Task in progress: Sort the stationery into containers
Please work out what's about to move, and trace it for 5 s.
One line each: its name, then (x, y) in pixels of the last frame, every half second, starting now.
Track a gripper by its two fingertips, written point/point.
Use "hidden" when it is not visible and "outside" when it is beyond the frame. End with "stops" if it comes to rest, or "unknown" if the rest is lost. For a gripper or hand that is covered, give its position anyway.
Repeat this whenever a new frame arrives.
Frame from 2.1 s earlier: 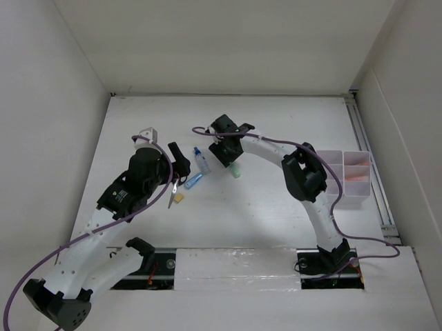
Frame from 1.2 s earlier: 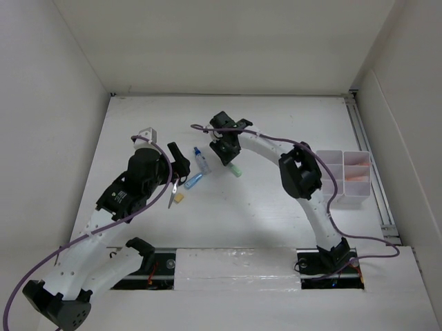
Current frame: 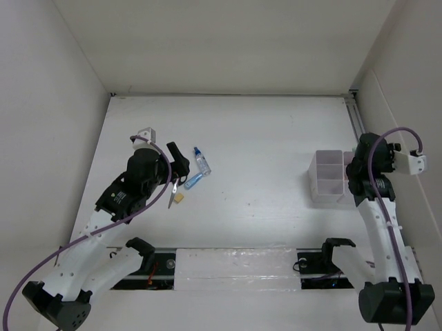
robot's left gripper: (163, 168)/(188, 161) (163, 168)/(188, 161) (164, 168)/(189, 161) (163, 168)/(189, 161) (163, 168)/(189, 161) (163, 168)/(188, 161) (153, 171)/(178, 160) (169, 167)/(195, 162) (184, 165)/(208, 166) (181, 175)/(203, 178) (182, 176)/(204, 180)
robot's right gripper: (380, 146)/(381, 152) (385, 157)/(386, 163) (377, 166)/(378, 172) (367, 166)/(369, 172) (365, 163)/(367, 173) (343, 146)/(353, 166) (260, 131)/(282, 143) (258, 133)/(279, 143) (261, 148)/(281, 153) (261, 160)/(279, 160) (259, 163)/(277, 163)

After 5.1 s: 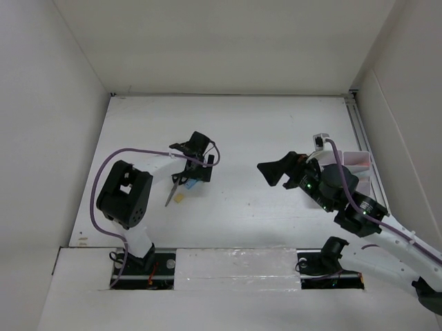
blue highlighter: (193, 181) (193, 181) (193, 181) (194, 180) (195, 180) (200, 181) (200, 181) (200, 181) (200, 181) (202, 179) (216, 169)
robot's left gripper: (182, 176)/(204, 180) (183, 167)/(205, 170) (189, 167)/(212, 171) (191, 173)/(213, 177) (192, 178)/(213, 182) (191, 179)/(212, 183) (195, 184)/(213, 188) (194, 183)/(211, 186) (199, 183)/(206, 184) (199, 185)/(203, 185) (217, 167)/(221, 168)
robot's right gripper: (259, 164)/(277, 163) (255, 164)/(274, 163) (267, 157)/(285, 160) (265, 154)/(284, 159) (266, 156)/(284, 160) (267, 156)/(285, 160) (270, 156)/(287, 160) (271, 156)/(287, 159) (271, 155)/(288, 159) (272, 155)/(289, 159) (260, 157)/(277, 162)

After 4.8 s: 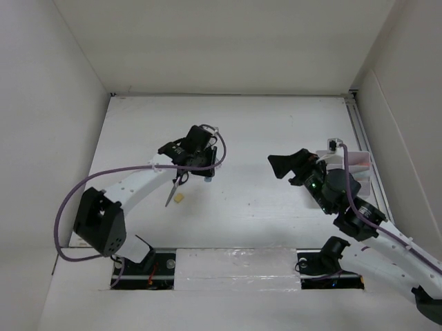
blue highlighter: (209, 171) (224, 162) (226, 150) (228, 152) (230, 155) (231, 156) (233, 153) (245, 146) hidden hidden hidden
robot's left gripper: (209, 173)/(213, 174) (227, 169)/(231, 170) (221, 152)/(226, 154) (224, 155)/(229, 157) (227, 158)/(231, 160) (226, 159)/(232, 162) (213, 151)/(237, 162) (190, 155)/(217, 160) (160, 170)/(188, 166) stops
robot's right gripper: (269, 156)/(286, 160) (255, 154)/(269, 160) (248, 150)/(258, 155) (232, 148)/(242, 152) (226, 150)/(233, 152) (226, 151)/(228, 152) (229, 147)/(231, 147) (278, 126)/(280, 128) (369, 156)/(370, 159) (376, 177)/(377, 180) (375, 182)/(375, 186)

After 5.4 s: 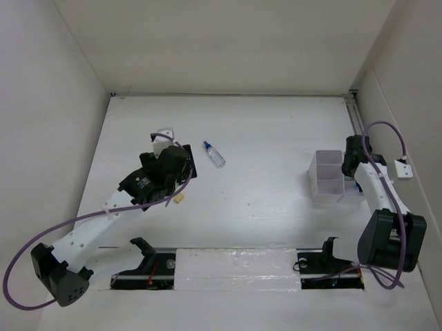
robot's left gripper: (161, 170)/(189, 165) (164, 171)/(192, 166) (164, 171)/(192, 167) (164, 171)/(192, 167) (154, 171)/(182, 164) (139, 176)/(165, 162) (144, 172)/(171, 160) (153, 169)/(180, 160) (186, 153)/(211, 145) (203, 149)/(224, 139) (199, 154)/(217, 143)
robot's right gripper: (374, 184)/(375, 187) (373, 185)/(374, 188) (371, 179)/(374, 188) (362, 157)/(369, 176) (294, 137)/(311, 150) (219, 146)/(239, 143) (211, 139)/(229, 134) (205, 127)/(224, 120) (258, 96)/(283, 102) (281, 110)/(304, 118) (268, 121)/(292, 127)

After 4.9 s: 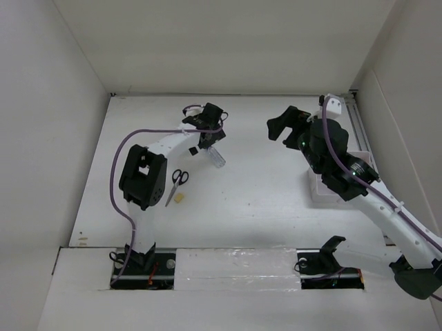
clear spray bottle with blue cap: (215, 154) (215, 154) (215, 154) (211, 152) (212, 143) (219, 137) (221, 140) (221, 141) (236, 145) (275, 150) (314, 155)
robot's left gripper: (198, 150)/(217, 139) (202, 155)/(218, 146) (207, 156)/(216, 150) (209, 156)/(214, 154) (208, 128)/(213, 126) (222, 135)/(226, 136) (222, 134)/(226, 136) (223, 135)/(227, 136) (223, 136)/(226, 137) (208, 129)/(225, 136) (156, 140)/(182, 134)
robot's right gripper: (270, 120)/(293, 126) (265, 124)/(287, 129) (267, 124)/(289, 128) (264, 125)/(286, 128) (241, 153)/(254, 146) (232, 159)/(239, 148) (219, 158)/(224, 150) (217, 151)/(219, 146) (214, 149)/(215, 146) (221, 145)/(224, 143) (302, 138)/(308, 143)

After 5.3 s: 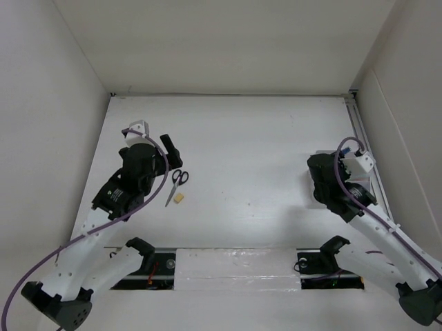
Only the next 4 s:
clear spray bottle with blue cap: (336, 158) hidden hidden hidden (340, 144) (339, 145) stops
robot's right gripper: (323, 158)/(328, 165) (342, 172)/(347, 180) (344, 172)/(348, 180) (340, 144)/(345, 151) (339, 145)/(344, 152) (337, 144)/(342, 150) (338, 147)/(343, 153) stops

